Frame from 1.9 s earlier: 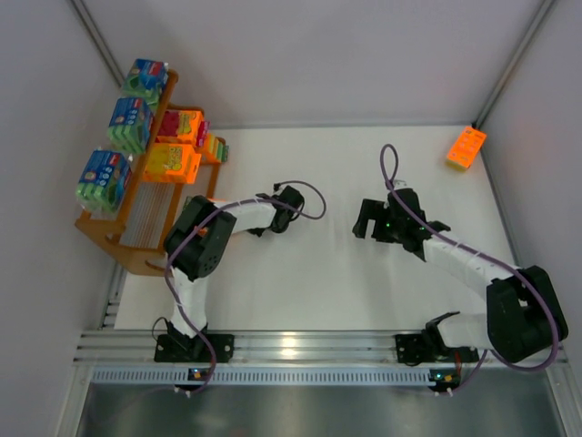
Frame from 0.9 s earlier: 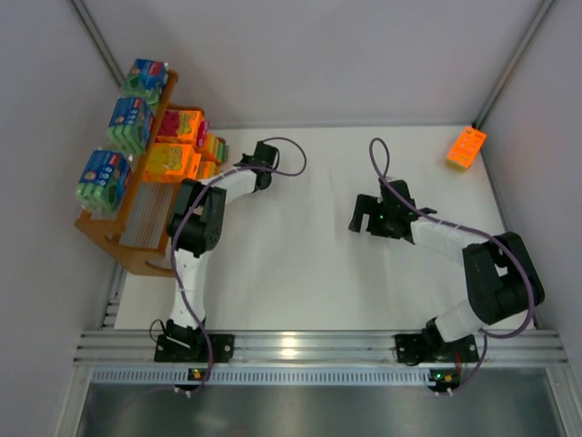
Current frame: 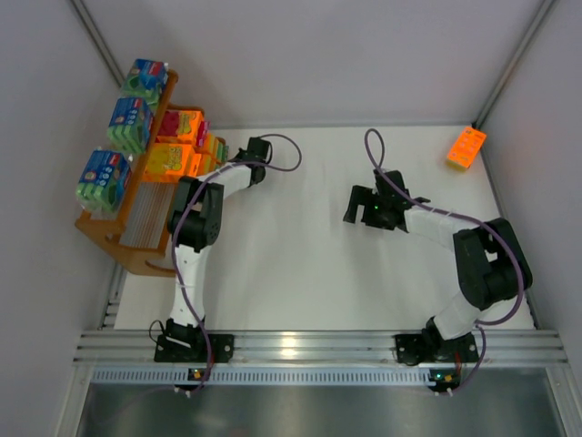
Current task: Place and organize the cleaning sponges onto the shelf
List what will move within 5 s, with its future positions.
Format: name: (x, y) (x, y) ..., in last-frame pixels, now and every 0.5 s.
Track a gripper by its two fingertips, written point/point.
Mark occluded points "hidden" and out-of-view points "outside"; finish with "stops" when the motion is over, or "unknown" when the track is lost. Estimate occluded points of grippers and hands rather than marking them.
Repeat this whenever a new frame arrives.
orange multicolour sponge pack: (466, 148) (466, 148) (466, 148) (466, 148) (466, 148) (466, 148) (466, 148) (466, 148) (466, 148) (466, 148) (423, 151)
robot's left gripper: (221, 175)/(221, 175) (220, 173)/(220, 173) (221, 173)/(224, 176) (230, 158)/(241, 166) (279, 170)/(304, 176) (286, 196)/(310, 202) (291, 206)/(313, 212) (291, 206)/(313, 212) (291, 207)/(313, 213) (290, 206)/(312, 212) (285, 209)/(307, 213)
robot's right gripper: (345, 218)/(371, 223) (345, 219)/(371, 224) (345, 219)/(370, 224) (346, 211)/(372, 217) (420, 149)/(451, 162) (457, 142)/(486, 154) (462, 137)/(490, 147) (453, 141)/(480, 151) (450, 141)/(477, 149) (453, 148)/(473, 154) (426, 152)/(445, 161)

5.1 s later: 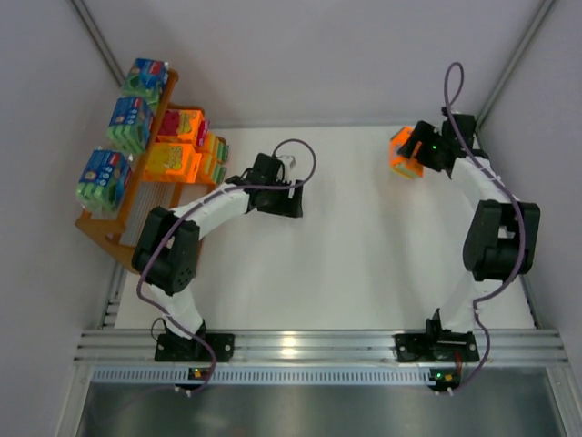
orange multicolour sponge pack: (406, 152) (321, 195) (311, 182) (306, 193) (300, 221) (298, 233) (298, 233) (299, 234) (293, 232) (288, 226) (287, 221)
robot's left gripper: (279, 211)/(302, 215) (262, 200)/(286, 205) (285, 218)/(309, 226) (288, 210)/(314, 219) (267, 211)/(296, 217) (254, 233)/(278, 232) (242, 250)/(263, 244) (240, 252)/(261, 247) (244, 238)/(265, 237) (275, 237)/(294, 251) (279, 233)/(295, 255)
robot's right gripper: (396, 152)/(414, 160) (321, 199)/(329, 210) (317, 175)/(314, 189) (315, 175)/(313, 191) (312, 216)/(327, 237) (308, 200)/(335, 207) (280, 231)/(308, 225) (279, 237)/(306, 229) (285, 232)/(301, 236) (284, 216)/(293, 230) (286, 209)/(292, 227)

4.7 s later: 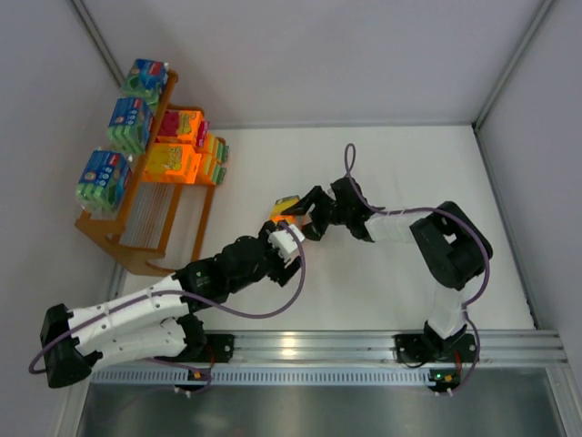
orange multicolour sponge pack: (286, 223) (287, 219) (288, 218) (289, 221) (280, 211) (249, 192) (214, 201) (199, 208) (194, 202) (191, 196) (191, 192)
robot's left gripper: (285, 239)/(302, 260) (281, 234)/(295, 256) (281, 236)/(291, 253) (283, 234)/(290, 245) (285, 237)/(285, 237) (261, 205)/(261, 205) (234, 213)/(234, 213) (213, 222)/(213, 222) (217, 214)/(217, 214) (212, 202)/(212, 202) (212, 197)/(212, 197)
robot's right gripper: (283, 214)/(291, 230) (287, 208)/(293, 226) (288, 206)/(293, 225) (288, 212)/(293, 231) (286, 208)/(295, 236) (338, 184)/(354, 204) (354, 181)/(375, 195) (351, 185)/(371, 199) (350, 184)/(370, 197) (350, 183)/(370, 196) (350, 177)/(370, 190)

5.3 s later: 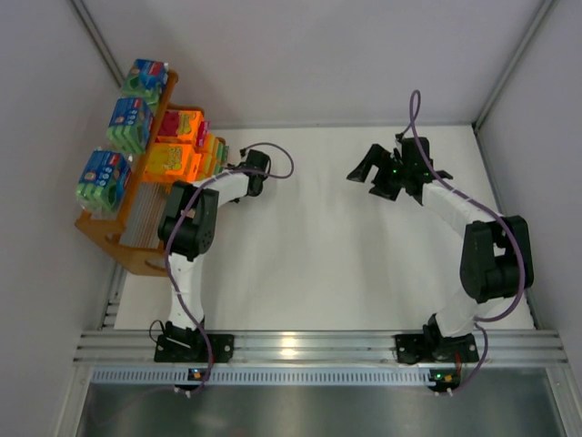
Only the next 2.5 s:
robot's left gripper: (213, 194)/(213, 194) (211, 194)/(221, 199) (222, 186)/(239, 193) (243, 153)/(270, 157) (202, 185)/(230, 185) (181, 209)/(212, 209)
robot's right gripper: (349, 177)/(369, 190) (347, 177)/(367, 190) (348, 177)/(368, 189) (384, 151)/(413, 158) (400, 191)/(429, 191) (405, 207)/(432, 205)

